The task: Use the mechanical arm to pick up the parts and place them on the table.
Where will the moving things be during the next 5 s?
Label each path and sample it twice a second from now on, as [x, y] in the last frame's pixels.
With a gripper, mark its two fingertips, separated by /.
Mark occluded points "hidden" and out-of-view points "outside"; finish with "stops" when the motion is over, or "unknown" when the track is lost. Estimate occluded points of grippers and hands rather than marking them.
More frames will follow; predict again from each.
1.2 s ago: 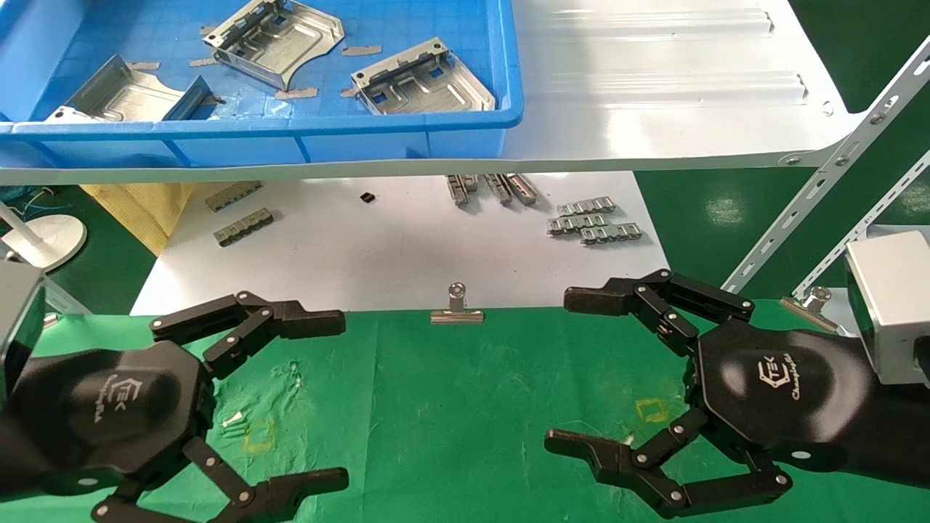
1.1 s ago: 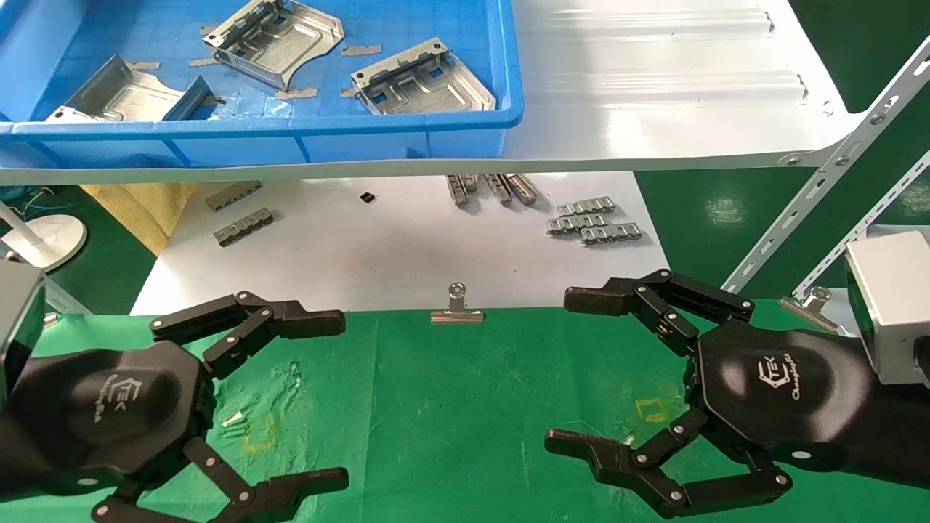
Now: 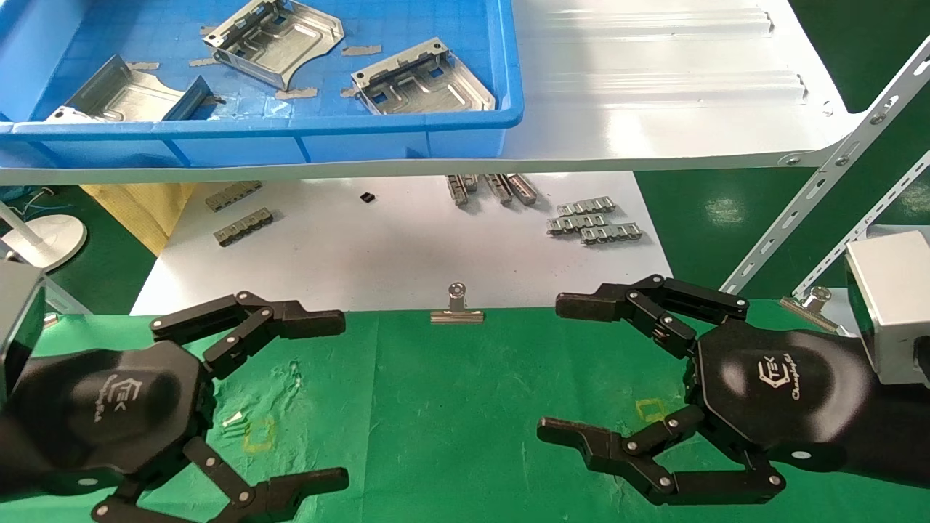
silver metal bracket: [275, 39] [275, 39] [275, 39] [275, 39] [275, 39] [275, 39] [278, 37] [298, 17] [329, 89] [295, 282] [264, 386]
robot's left gripper: [349, 476]/[347, 344] [349, 476]/[347, 344] [355, 340]/[339, 231] [310, 13]/outside [276, 11]/outside [268, 32]/[221, 5] [272, 39]/[247, 23] [279, 6]/outside [316, 31]/[311, 20] [285, 180]/[283, 165] [261, 345]/[262, 333]
robot's right gripper: [622, 415]/[623, 306] [608, 391]/[611, 320] [601, 365]/[602, 341] [600, 356]/[601, 350] [600, 356]/[601, 350] [600, 356]/[601, 350] [600, 356]/[601, 350] [600, 356]/[601, 350] [601, 359]/[601, 346] [604, 380]/[606, 329] [617, 408]/[619, 310]

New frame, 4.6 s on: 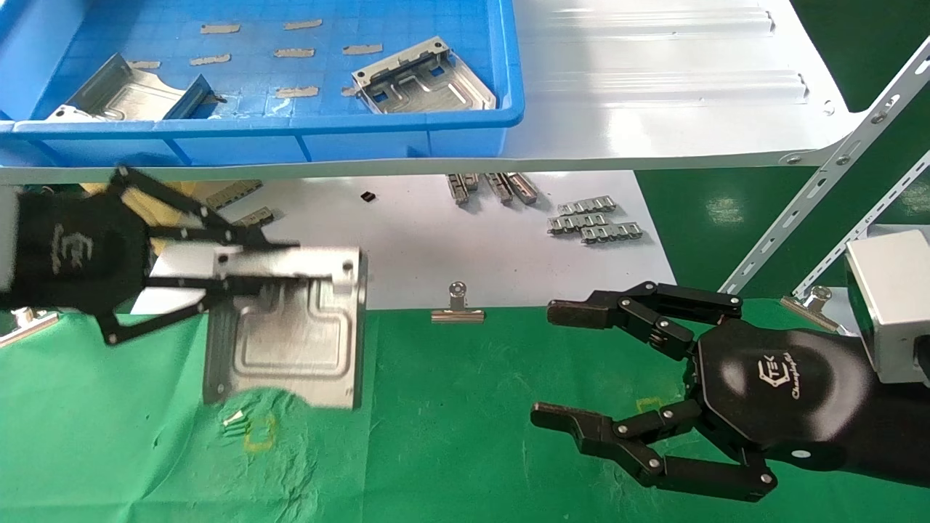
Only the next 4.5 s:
silver metal bracket: [285, 325] [258, 402] [253, 425] stops
robot's left gripper: [282, 231]/[282, 217] [260, 360]/[262, 349] [259, 389]/[261, 379] [273, 387]/[273, 364] [276, 390]/[273, 341] [299, 395]/[293, 324] [324, 398]/[315, 315] [340, 414]/[332, 317] [349, 465]/[345, 339] [350, 492]/[349, 351]
robot's right gripper: [606, 385]/[608, 325] [619, 412]/[621, 308] [626, 421]/[627, 303] stops

